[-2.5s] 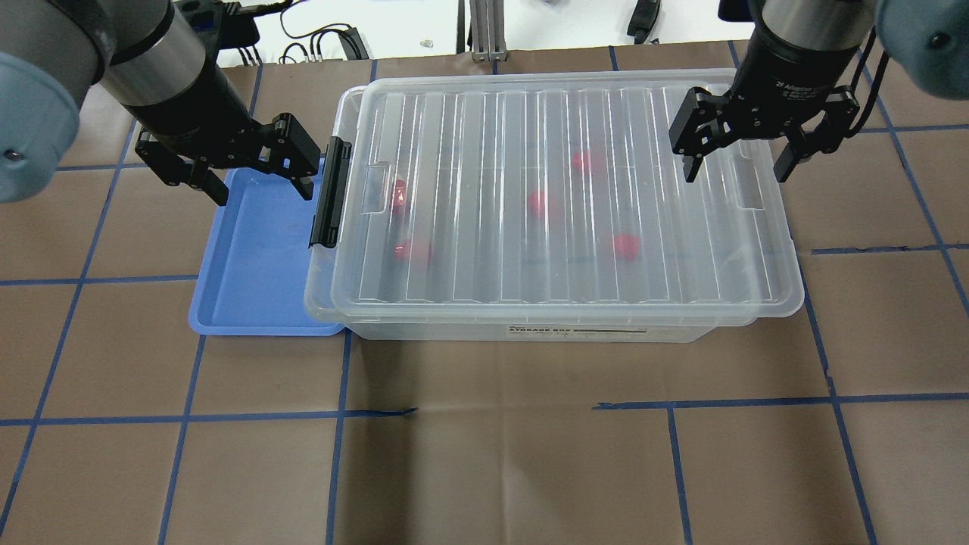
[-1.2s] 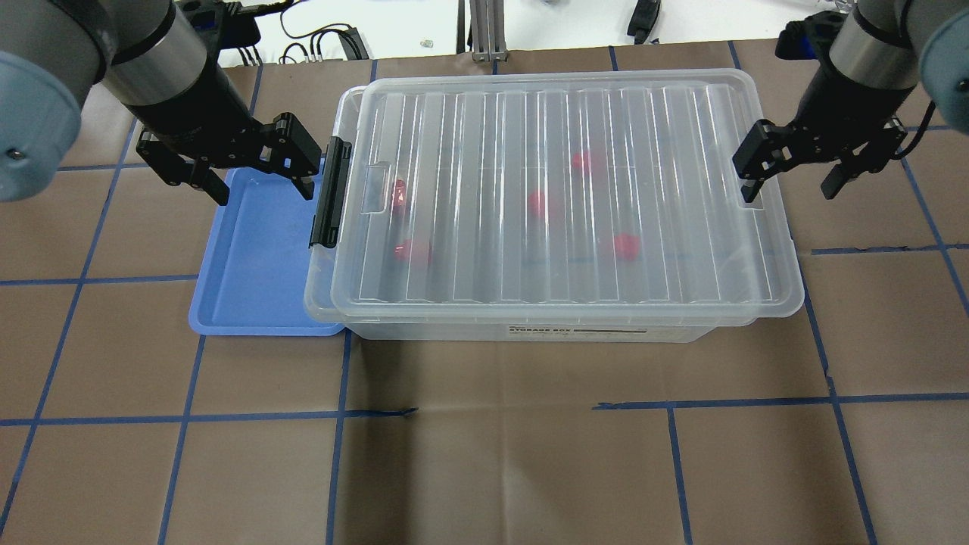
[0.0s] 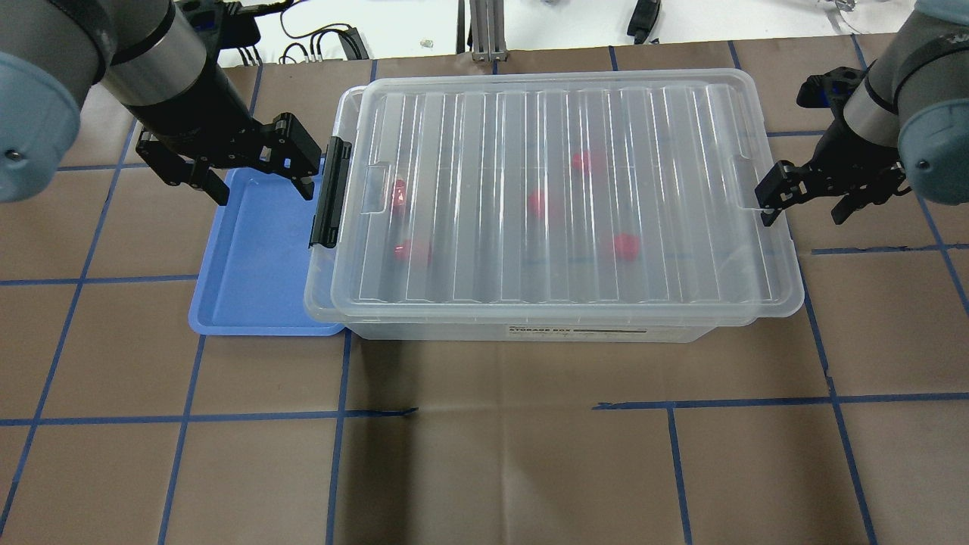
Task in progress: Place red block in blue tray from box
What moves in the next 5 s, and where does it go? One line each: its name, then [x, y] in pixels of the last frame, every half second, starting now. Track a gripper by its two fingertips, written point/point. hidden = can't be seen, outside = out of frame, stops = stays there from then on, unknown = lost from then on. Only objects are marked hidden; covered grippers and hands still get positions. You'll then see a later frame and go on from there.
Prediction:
clear plastic box lid: [562, 191] [593, 194] [625, 196] [654, 199] [678, 203] [700, 206] [723, 206] stops
robot's left gripper: [231, 199]/[308, 193] [231, 199]/[308, 193] [231, 199]/[308, 193] [231, 199]/[308, 193] [231, 200]/[309, 194] [235, 200]/[312, 195] [253, 203]/[324, 207] [314, 190]/[373, 213] [347, 182]/[373, 230] [371, 183]/[368, 236] [390, 194]/[385, 243]
robot's right gripper: [768, 221]/[834, 219] [782, 220]/[848, 218] [819, 223]/[883, 217] [861, 224]/[924, 213] [884, 211]/[949, 198] [920, 217]/outside [946, 226]/outside [957, 224]/outside [949, 202]/outside [843, 169]/[928, 175] [715, 171]/[799, 181]

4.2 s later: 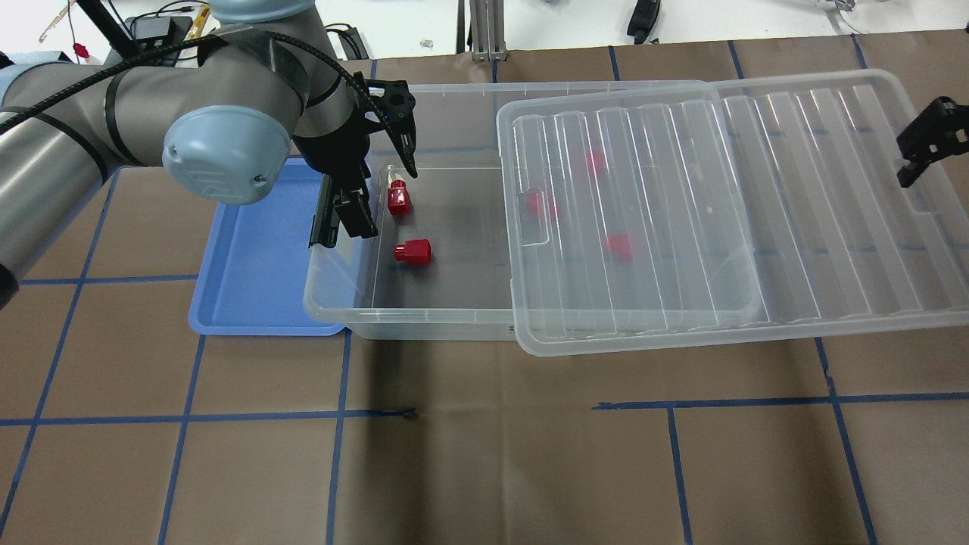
red block: [413, 251] [413, 251] [413, 251] [413, 251] [416, 242] [392, 202] [311, 173] [255, 186] [278, 224] [286, 238] [291, 245]
robot's left gripper: [361, 180]/[370, 233] [381, 185]/[376, 236] [395, 206]/[390, 252] [408, 219]/[404, 263] [412, 234]/[410, 256] [395, 199]/[393, 218] [303, 163]/[303, 184] [249, 183]/[245, 202] [277, 220]/[273, 238] [289, 237]/[284, 255] [287, 218]/[278, 258]
robot's right gripper: [905, 183]/outside [772, 166]/[857, 175] [695, 175]/[779, 184] [691, 179]/[774, 188] [691, 175]/[775, 184] [690, 177]/[774, 186] [689, 179]/[773, 187] [700, 177]/[783, 184] [819, 171]/[899, 171] [967, 207]/outside outside

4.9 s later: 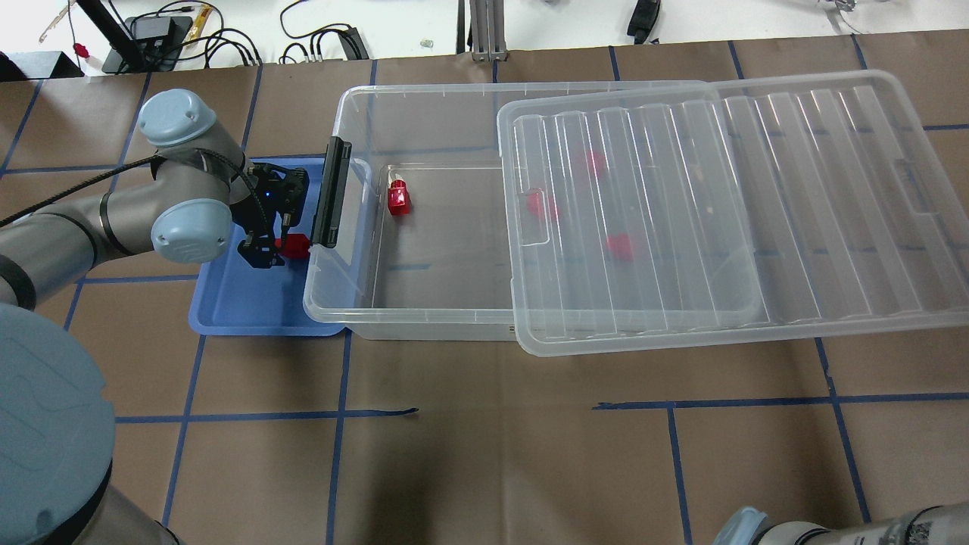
clear plastic box lid: [725, 206] [725, 206] [725, 206] [725, 206] [712, 203] [688, 197] [663, 192] [635, 191] [608, 191] [580, 191] [557, 191]
robot's left gripper: [289, 223]/[280, 260] [261, 194]/[254, 242] [233, 172]/[229, 225] [223, 173]/[233, 226] [200, 169]/[248, 203] [208, 181]/[281, 185] [225, 191]/[303, 186] [225, 195]/[302, 194] stops
robot's right gripper: outside outside outside outside [964, 275]/outside [935, 265]/outside [904, 255]/outside [870, 248]/[937, 247] [833, 241]/[898, 239] [799, 235]/[863, 231] [789, 229]/[852, 226]

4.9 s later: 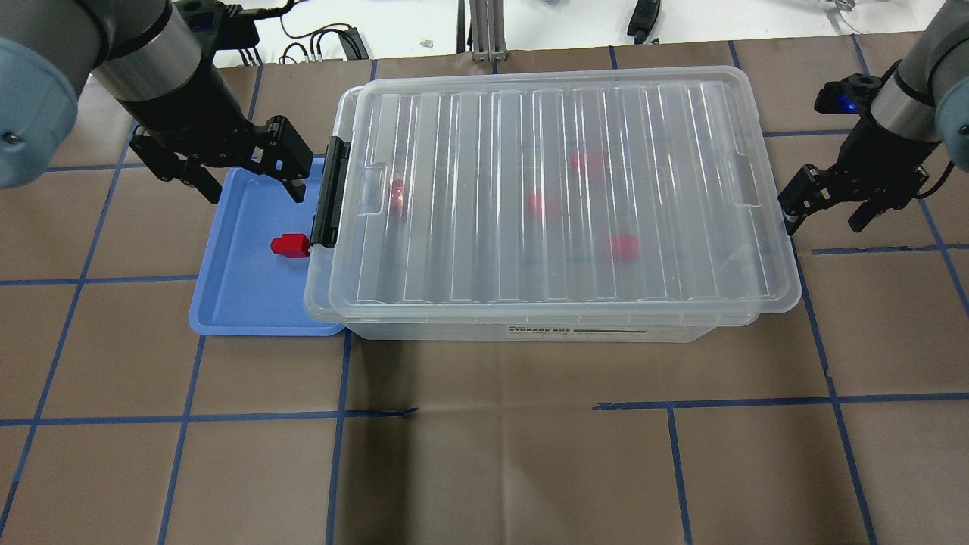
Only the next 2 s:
robot's right gripper: [789, 230]/[852, 227] [811, 192]/[879, 189] [781, 149]/[861, 150] [680, 166]/[764, 169] [668, 177]/[752, 179]

